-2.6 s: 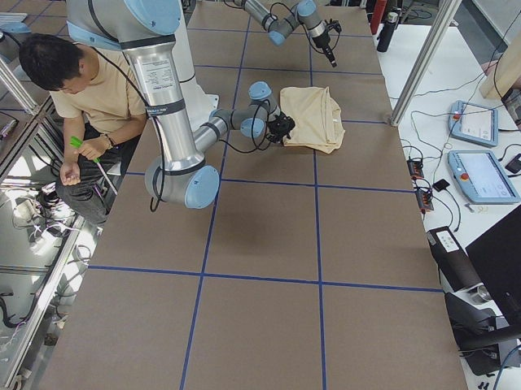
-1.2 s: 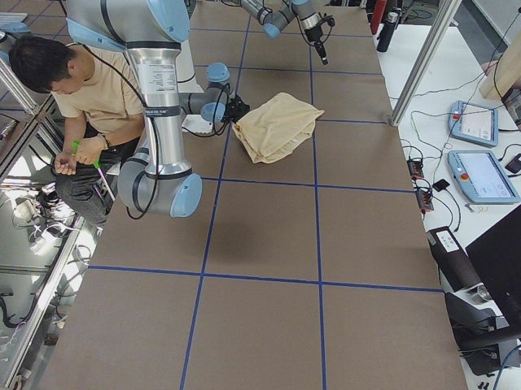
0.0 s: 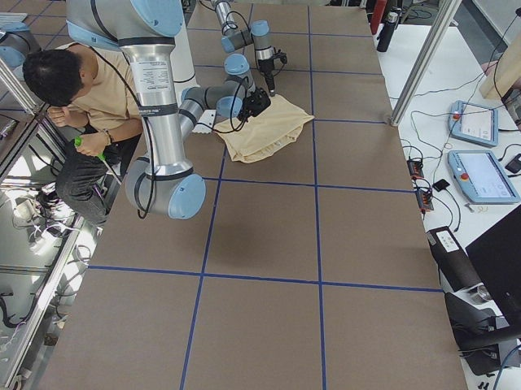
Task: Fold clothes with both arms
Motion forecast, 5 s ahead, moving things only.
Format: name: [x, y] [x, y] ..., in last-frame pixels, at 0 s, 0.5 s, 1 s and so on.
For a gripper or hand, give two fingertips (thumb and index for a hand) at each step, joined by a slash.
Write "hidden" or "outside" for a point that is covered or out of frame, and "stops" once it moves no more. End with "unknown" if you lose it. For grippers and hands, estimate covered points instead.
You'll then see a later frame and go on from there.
pale yellow shirt: [264, 128] [264, 128] [264, 128] [266, 126] [270, 122] [274, 118] [284, 115] [295, 112] stops
hand on the left: [49, 111]/[55, 115] [50, 112]/[57, 115] [51, 112]/[58, 115] [52, 112]/[59, 116] [53, 113]/[59, 116] [54, 113]/[59, 116] [54, 113]/[60, 116] [54, 113]/[60, 116] [52, 140]/[58, 143] [49, 172]/[55, 174] [51, 187]/[56, 188]
hand on the right: [79, 139]/[77, 148] [79, 139]/[78, 148] [80, 138]/[78, 147] [80, 138]/[78, 147] [80, 138]/[78, 147] [81, 137]/[78, 146] [80, 137]/[78, 146] [80, 136]/[77, 145] [81, 134]/[78, 143] [82, 133]/[80, 142] [86, 129]/[83, 138]
robot's left gripper: [272, 93]/[274, 96] [272, 95]/[274, 99] [275, 94]/[276, 98] [274, 96]/[276, 99] [275, 97]/[276, 98] [292, 90]/[292, 90] [317, 88]/[317, 89] [332, 91]/[332, 92] [327, 82]/[328, 85] [323, 79]/[324, 82] [323, 78]/[324, 81]
robot's right gripper: [263, 108]/[247, 121] [269, 112]/[254, 124] [272, 110]/[256, 123] [277, 111]/[261, 124] [277, 111]/[261, 124] [277, 111]/[262, 124] [280, 112]/[264, 125] [281, 108]/[266, 121] [271, 108]/[257, 120] [260, 113]/[246, 123] [263, 114]/[250, 123]

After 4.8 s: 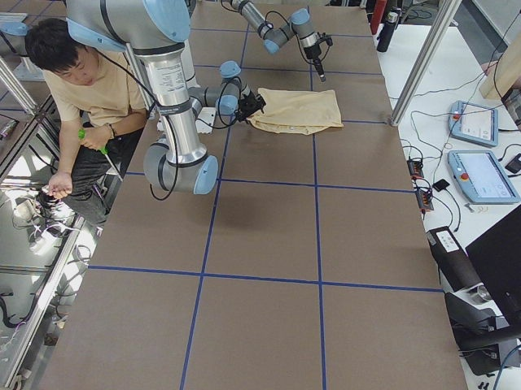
pale yellow shirt: [297, 111] [297, 111] [297, 111] [296, 112] [296, 113] [294, 113] [291, 115] stops
green-handled stick tool: [103, 153] [108, 146] [114, 139] [120, 136] [127, 132] [132, 131] stops
hand on the left: [48, 193]/[54, 194] [55, 176]/[60, 176] [61, 161]/[66, 160] stops
hand on the right: [83, 132]/[81, 141] [90, 125]/[87, 133] [98, 119]/[94, 126] [109, 112]/[105, 118] [121, 104]/[116, 110] [129, 101]/[125, 106] [131, 102]/[127, 108] [131, 96]/[126, 101] stops
robot's left gripper: [323, 78]/[324, 81] [323, 78]/[324, 81] [323, 78]/[324, 81] [323, 78]/[324, 81] [317, 76]/[319, 78] [284, 79]/[288, 79] [257, 89]/[261, 90] [251, 93]/[255, 94] [249, 95]/[251, 96] [247, 96]/[248, 96] [243, 94]/[243, 94]
robot's right gripper: [263, 113]/[249, 123] [264, 115]/[250, 124] [262, 117]/[251, 124] [257, 120]/[257, 120] [257, 120]/[256, 121] [251, 121]/[250, 121] [249, 121]/[248, 122] stops

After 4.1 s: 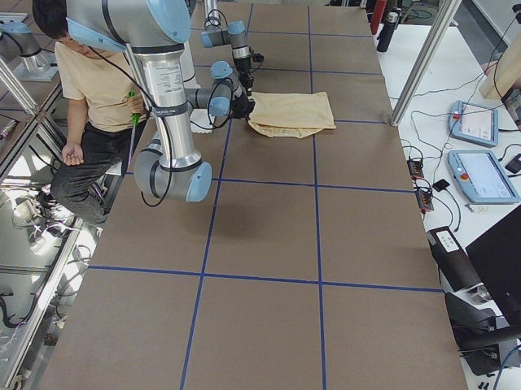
pale yellow shirt: [291, 115] [289, 114] [286, 114] [281, 112] [284, 112] [290, 113] [293, 113] [297, 114] [301, 113] stops
robot's left gripper: [250, 96]/[250, 96] [246, 96]/[246, 96] [242, 92]/[242, 93] [240, 85]/[240, 85] [258, 78]/[258, 78] [281, 81]/[281, 81] [297, 82]/[297, 82] [305, 85]/[305, 85] [316, 87]/[317, 87] [330, 82]/[337, 82] [328, 75]/[339, 74]
robot's right gripper: [249, 119]/[248, 120] [249, 120]/[248, 121] [244, 120]/[244, 120] [240, 114]/[239, 114] [257, 110]/[256, 110] [283, 112]/[282, 113] [300, 112]/[299, 112] [308, 115]/[307, 115] [321, 117]/[320, 117] [347, 112]/[336, 118] [349, 108]/[333, 119]

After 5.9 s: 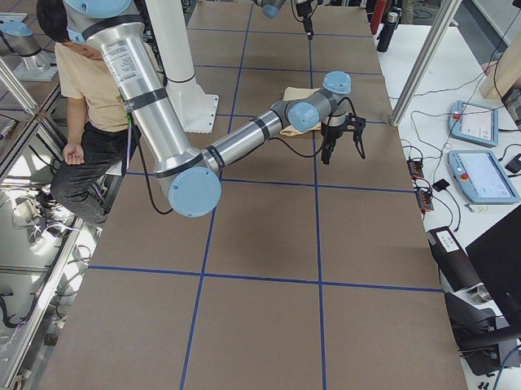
green-handled stick tool: [130, 130] [132, 128] [133, 126] [134, 124] [135, 124] [124, 131] [111, 138] [103, 143] [103, 145] stops
hand on the right: [125, 99]/[122, 105] [126, 97]/[123, 102] [128, 94]/[124, 100] [130, 92]/[125, 98] [129, 95]/[124, 101] [114, 103]/[110, 109] [98, 111]/[94, 118] [88, 117]/[85, 125] [88, 120]/[85, 128] [88, 123]/[85, 131] [87, 125]/[84, 133]
robot's left gripper: [312, 37]/[311, 40] [304, 9]/[299, 15] outside outside outside stops
robot's right gripper: [332, 146]/[326, 164] [310, 184]/[309, 206] [292, 224]/[292, 250] [284, 234]/[285, 262] [284, 235]/[285, 263] [283, 230]/[286, 257] [281, 224]/[283, 252] stops

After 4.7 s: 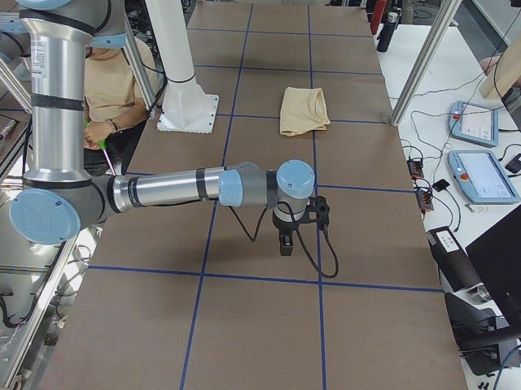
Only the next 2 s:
hand on the right: [88, 124]/[85, 132] [87, 125]/[84, 133] [85, 126]/[83, 134] [85, 130]/[83, 139] [85, 134]/[83, 143]

